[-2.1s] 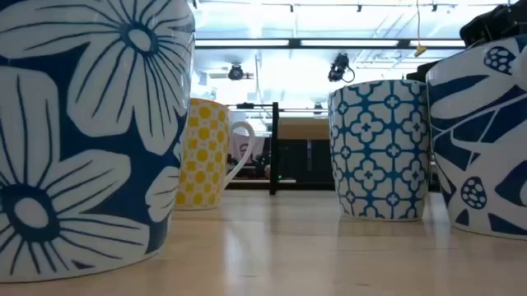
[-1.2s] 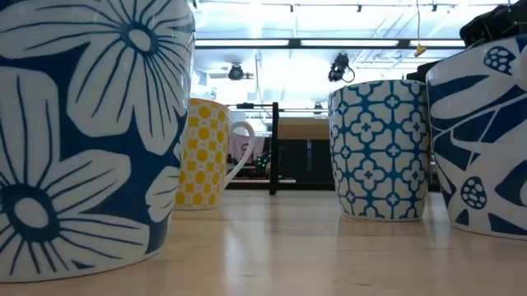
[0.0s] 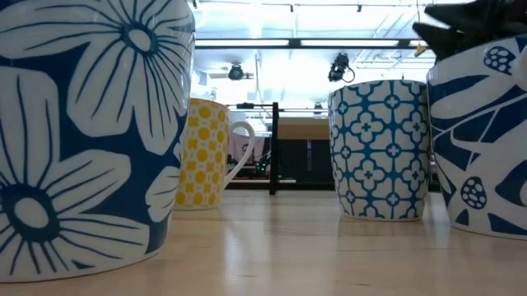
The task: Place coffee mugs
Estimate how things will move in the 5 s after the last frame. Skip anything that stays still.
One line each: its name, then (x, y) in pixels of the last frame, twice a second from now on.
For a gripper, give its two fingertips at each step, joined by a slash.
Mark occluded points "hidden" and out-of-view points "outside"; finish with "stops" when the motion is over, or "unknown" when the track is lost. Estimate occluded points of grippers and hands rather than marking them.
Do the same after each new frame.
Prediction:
blue and white lattice-pattern mug: (380, 150) (380, 150) (380, 150) (380, 150) (380, 150) (380, 150) (380, 150) (380, 150) (380, 150) (379, 148) (394, 143)
robot's right gripper: (422, 12)/(411, 27) outside/(415, 16) outside outside outside/(336, 23) (339, 47)/(332, 67) (346, 81)/(338, 96) (359, 104)/(351, 116) (369, 110)/(360, 123) (374, 115)/(367, 129) (377, 127)/(374, 132)

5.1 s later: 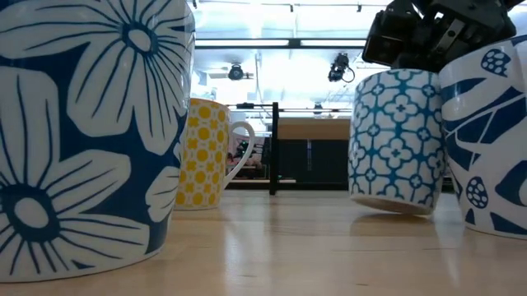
blue and white lattice-pattern mug: (398, 141) (379, 136) (313, 58) (302, 34) (308, 43) (315, 52) (306, 78) (300, 97) (298, 104) stops
robot's right gripper: (377, 128)/(375, 132) (364, 129)/(364, 131) (316, 60)/(317, 63) (314, 32)/(316, 34) (331, 42)/(333, 43) (326, 49)/(328, 50) (311, 71)/(313, 71) (311, 90)/(313, 90) (309, 98)/(311, 98) stops

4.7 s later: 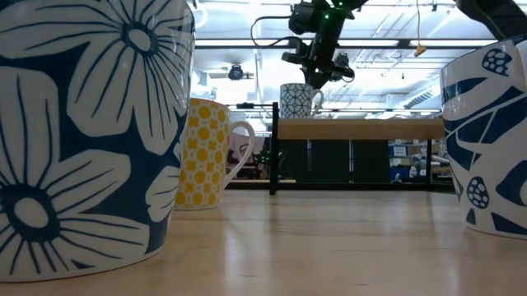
robot's right gripper: (308, 98)/(310, 98) (309, 98)/(311, 98) (308, 98)/(311, 99) (308, 98)/(311, 99) (305, 97)/(314, 99) (301, 95)/(311, 98) (299, 94)/(309, 98) (305, 78)/(315, 83) (311, 28)/(320, 36) outside/(344, 3) outside/(395, 11)

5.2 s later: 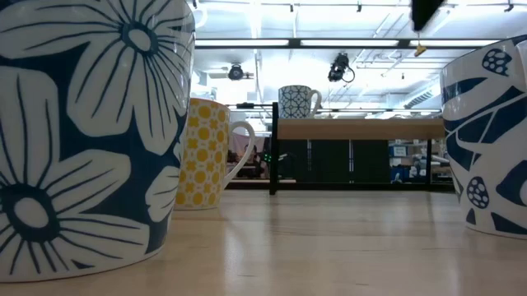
navy and white abstract-pattern mug: (520, 138) (520, 138) (520, 138) (520, 138) (513, 133) (497, 120) (481, 107) (417, 58) (336, 22) (314, 34) (311, 55)
robot's right gripper: (418, 23)/(420, 35) (470, 51)/(464, 64) (481, 76)/(473, 88) (500, 82)/(490, 96) (499, 83)/(489, 96) (500, 136)/(491, 146) (486, 139)/(485, 141) (407, 62)/(407, 66) (331, 31)/(333, 33) (315, 46)/(317, 47) (320, 55)/(322, 56)

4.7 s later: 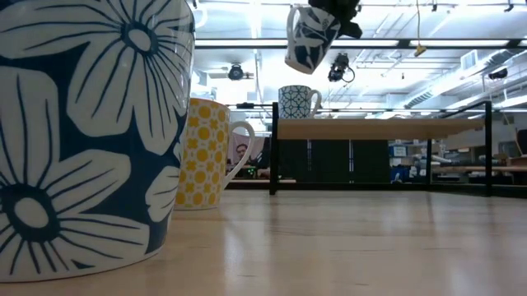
navy and white abstract-pattern mug: (311, 39) (310, 65) (305, 82) (301, 91) stops
robot's right gripper: (317, 48)/(318, 50) (315, 70)/(316, 71) (310, 86)/(311, 87) (306, 93)/(307, 94) stops

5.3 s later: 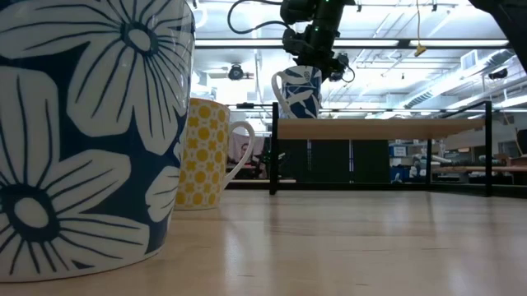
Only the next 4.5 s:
yellow dotted mug: (198, 154) (198, 154) (198, 154) (198, 154) (198, 154) (198, 154) (198, 154) (198, 154) (202, 150) (207, 147)
robot's left gripper: (143, 71)/(140, 64) (143, 71)/(140, 64) (143, 71)/(140, 64) (143, 66)/(140, 58) (150, 16)/(147, 2) (183, 34)/(186, 20) (195, 89)/(201, 77) (184, 118)/(190, 108) (186, 134)/(190, 127) (216, 126)/(216, 126)
robot's right gripper: (303, 94)/(310, 95) (304, 92)/(311, 94) (302, 53)/(309, 57) (292, 17)/(298, 27) (307, 13)/(310, 23) (347, 31)/(344, 41) (373, 38)/(368, 49) (366, 34)/(360, 45) (363, 32)/(357, 43) (353, 31)/(349, 41)

